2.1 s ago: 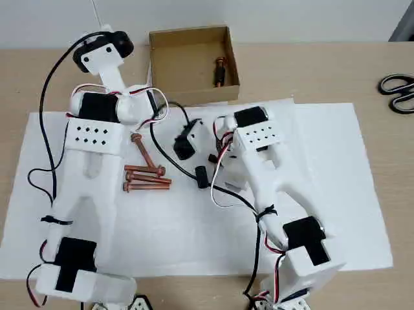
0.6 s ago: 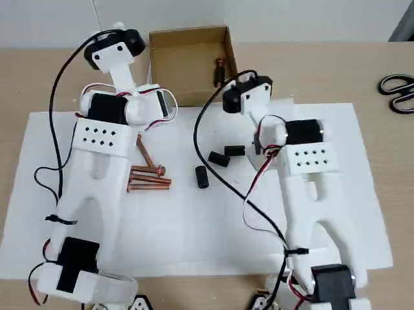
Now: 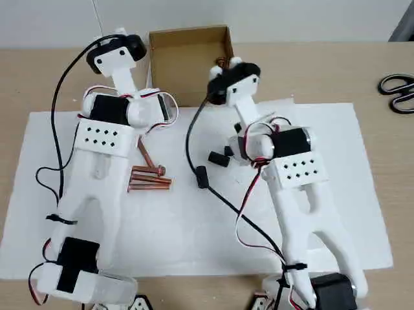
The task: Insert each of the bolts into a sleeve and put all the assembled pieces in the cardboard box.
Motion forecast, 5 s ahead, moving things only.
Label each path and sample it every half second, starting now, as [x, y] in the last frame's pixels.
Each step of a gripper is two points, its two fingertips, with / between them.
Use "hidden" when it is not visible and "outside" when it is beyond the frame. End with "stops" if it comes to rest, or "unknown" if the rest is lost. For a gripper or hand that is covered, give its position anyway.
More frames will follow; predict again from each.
copper bolt: [144, 151] [144, 151] [144, 151] [144, 151] [144, 151] [144, 152] [145, 152] [146, 153] [147, 154] [149, 158] [147, 161]
black sleeve: [239, 130] [263, 152] [281, 162] [295, 168] stops
left gripper: [127, 128]/[141, 131] [129, 138]/[142, 139] [129, 141]/[142, 142] [127, 145]/[141, 145] [122, 142]/[136, 142] [123, 143]/[135, 142] [126, 146]/[137, 144] [127, 148]/[138, 146] [129, 151]/[139, 148] [135, 154]/[145, 151] [138, 158]/[152, 154]
right gripper: [235, 134]/[247, 130] [256, 154]/[270, 151] [272, 161]/[288, 160] [286, 163]/[302, 163] stops

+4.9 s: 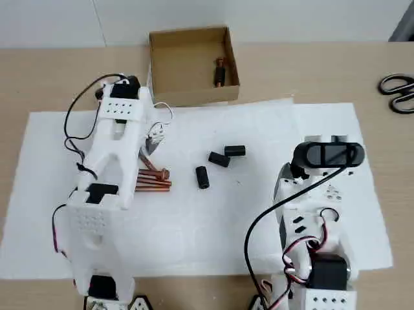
copper bolt: [147, 161] [146, 161] [146, 161] [146, 160] [151, 150] [165, 126] [178, 102] [171, 46] [113, 28] [102, 79] [105, 145]
black sleeve: [298, 169] [298, 169] [298, 169] [298, 169] [297, 168] [295, 167] [294, 166] [272, 161] [254, 164] [250, 168] [249, 172]
left gripper: [138, 158]/[149, 154] [138, 158]/[162, 152] [139, 158]/[157, 154] [139, 159]/[151, 156] [144, 150]/[153, 147] [157, 125]/[166, 121] [170, 100]/[178, 96] [160, 41]/[173, 36] [87, 29]/[116, 20] [77, 83]/[105, 73] [86, 149]/[109, 140]
right gripper: [289, 163]/[305, 163] [289, 163]/[305, 163] [289, 163]/[305, 163] [289, 163]/[305, 163] [288, 162]/[304, 163] [286, 161]/[303, 162] [284, 160]/[301, 161] [261, 161]/[279, 160] [242, 166]/[262, 164] [239, 170]/[259, 168] [238, 174]/[258, 171]

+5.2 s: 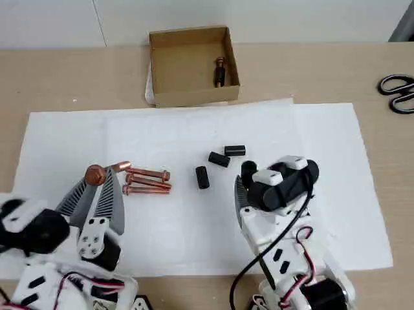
copper bolt: [107, 172] [117, 168] [128, 163] [140, 163] [155, 167] [170, 172] [180, 177] [182, 180] [183, 179] [182, 179] [182, 171]
black sleeve: [249, 174] [235, 178] [222, 183] [221, 185] [241, 183] [261, 181] [273, 181] stops
left gripper: [90, 176]/[111, 167] [100, 171]/[121, 163] [111, 167]/[131, 159] [125, 165]/[143, 158] [144, 166]/[158, 161] [163, 167]/[174, 165] [175, 171]/[184, 170] [178, 175]/[186, 175] [179, 174]/[187, 174] [177, 174]/[186, 174] [177, 165]/[186, 165]
right gripper: [238, 176]/[257, 172] [226, 182]/[244, 177] [214, 189]/[230, 182] [214, 191]/[230, 184] [232, 188]/[249, 183] [251, 185]/[268, 181] [262, 183]/[280, 180] stops

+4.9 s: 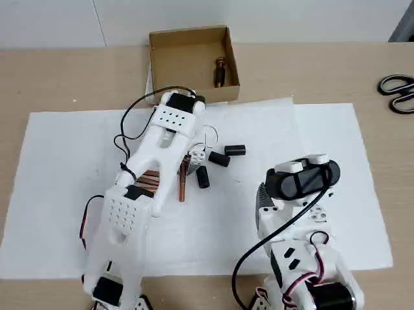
copper bolt: [183, 179] [178, 138] hidden [147, 172] [174, 173] [178, 177] [178, 183] [185, 189] [184, 187] [184, 185] [188, 186]
black sleeve: [273, 181] [271, 181] [245, 189] [223, 201] [201, 205] [197, 208] stops
left gripper: [179, 174]/[187, 174] [172, 128]/[182, 128] [149, 121]/[164, 119] [128, 161]/[150, 155] [157, 163]/[178, 159] [162, 166]/[183, 162] [162, 172]/[183, 168] [172, 178]/[192, 175] [171, 174]/[190, 172] [170, 170]/[190, 169] [175, 172]/[194, 171]
right gripper: [263, 183]/[281, 181] [260, 184]/[278, 181] [235, 192]/[254, 188] [213, 207]/[232, 201] [193, 211]/[210, 203] [188, 215]/[206, 207] stops

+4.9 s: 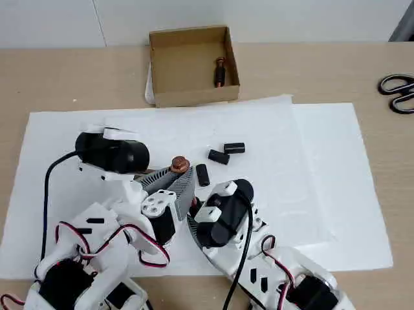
copper bolt: [187, 182] [191, 202] [196, 203] [201, 203] [202, 202] [210, 188] [234, 157] [229, 119] [227, 70] hidden hidden
black sleeve: [197, 209] hidden hidden hidden hidden [209, 187] [234, 157] [229, 119] [227, 70] [216, 53] [200, 66]
left gripper: [174, 167]/[193, 166] [179, 189]/[197, 189] [178, 186]/[204, 187] [178, 182]/[211, 186] [170, 165]/[208, 172] [151, 132]/[188, 138] [131, 105]/[164, 101] [131, 104]/[158, 104] [135, 107]/[159, 108] stops
right gripper: [188, 214]/[206, 207] [191, 218]/[207, 209] [193, 216]/[209, 207] [195, 214]/[211, 204] [195, 210]/[211, 201] [202, 194]/[218, 186] [226, 163]/[242, 156] [222, 125]/[236, 120] [221, 75]/[234, 72] [210, 58]/[222, 55] [194, 70]/[207, 66]

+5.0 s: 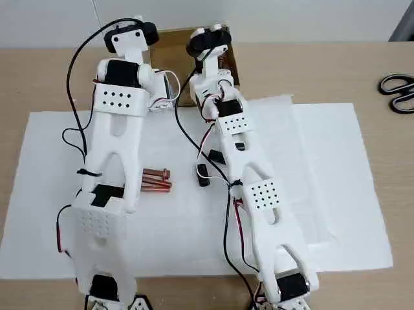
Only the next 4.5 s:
black sleeve: [200, 66] hidden hidden hidden hidden [210, 73] stops
left gripper: [136, 108]/[160, 108] [127, 90]/[153, 91] [118, 90]/[144, 91] [108, 116]/[133, 118] [98, 143]/[121, 145] [92, 160]/[115, 161] stops
right gripper: [194, 70]/[207, 66] [196, 64]/[215, 60] [198, 77]/[220, 72] [199, 117]/[220, 111] [199, 157]/[219, 149] [192, 183]/[211, 173] [183, 179]/[204, 169] [184, 180]/[205, 170] [188, 182]/[208, 173] [190, 183]/[210, 174]

